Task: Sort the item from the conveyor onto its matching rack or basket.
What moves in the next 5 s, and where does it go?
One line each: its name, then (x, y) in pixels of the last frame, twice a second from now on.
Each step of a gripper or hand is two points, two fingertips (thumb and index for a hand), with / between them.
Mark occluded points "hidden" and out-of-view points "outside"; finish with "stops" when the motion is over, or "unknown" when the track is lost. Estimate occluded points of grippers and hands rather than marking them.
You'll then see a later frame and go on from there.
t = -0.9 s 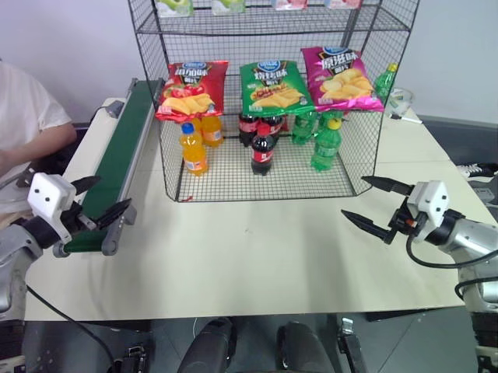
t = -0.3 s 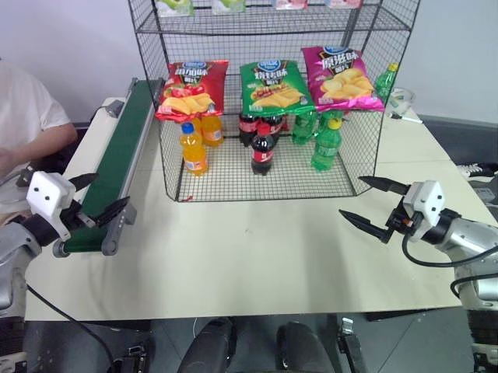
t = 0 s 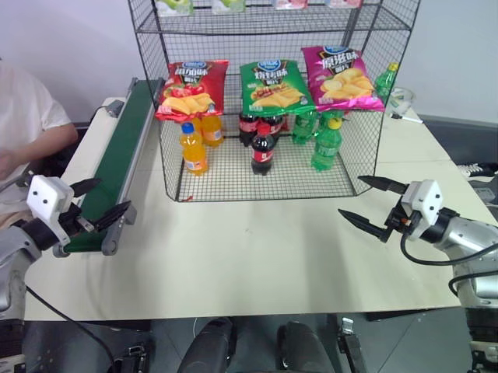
red chip bag: (193, 91) (193, 91) (193, 91) (159, 53) (149, 70) (138, 86) (129, 101) (122, 116) (116, 131) (108, 151) (97, 174)
left gripper: (102, 180)/(132, 201) (102, 181)/(131, 201) (99, 175)/(129, 197) (99, 174)/(130, 195) (99, 179)/(131, 199) (99, 184)/(131, 203) (99, 193)/(130, 214) (88, 211)/(116, 237) (72, 227)/(98, 257) (37, 236)/(66, 261) (32, 237)/(61, 260)
right gripper: (357, 177)/(338, 209) (357, 176)/(337, 207) (354, 176)/(335, 208) (354, 176)/(335, 207) (350, 174)/(331, 206) (347, 173)/(327, 205) (337, 178)/(320, 211) (319, 192)/(307, 227) (303, 203)/(295, 239) (296, 202)/(289, 238) (296, 201)/(288, 237)
hand on the right: outside outside (154, 96)/(170, 121) (109, 33)/(116, 41) (76, 54)/(86, 62) (43, 74)/(55, 82) (11, 99)/(25, 107) outside outside outside outside
hand on the left: outside outside (2, 180)/(2, 199) (6, 169)/(13, 200) (4, 172)/(9, 198) (3, 175)/(4, 196) (1, 179)/(1, 196) outside outside outside outside

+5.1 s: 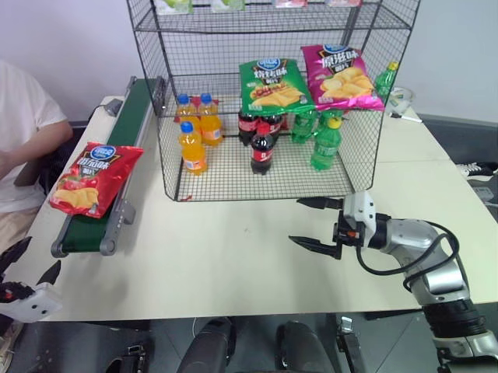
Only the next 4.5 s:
red chip bag: (95, 179) (84, 208) (73, 235) (82, 219) (122, 146) (187, 92) (195, 75) (196, 73) (201, 78) (197, 88)
left gripper: (32, 237)/(61, 260) (37, 232)/(63, 261) (47, 229)/(62, 260) (68, 226)/(67, 234) (103, 154)/(104, 162) (177, 94)/(179, 100) (188, 69)/(191, 74) (179, 54)/(201, 72) (172, 64)/(204, 93) (133, 131)/(171, 152)
right gripper: (296, 200)/(288, 236) (292, 206)/(286, 244) (289, 207)/(284, 246) (294, 198)/(286, 235) (313, 167)/(293, 199) (320, 152)/(293, 182) (321, 149)/(293, 178) (320, 152)/(293, 181) (319, 153)/(292, 183) (342, 159)/(317, 190)

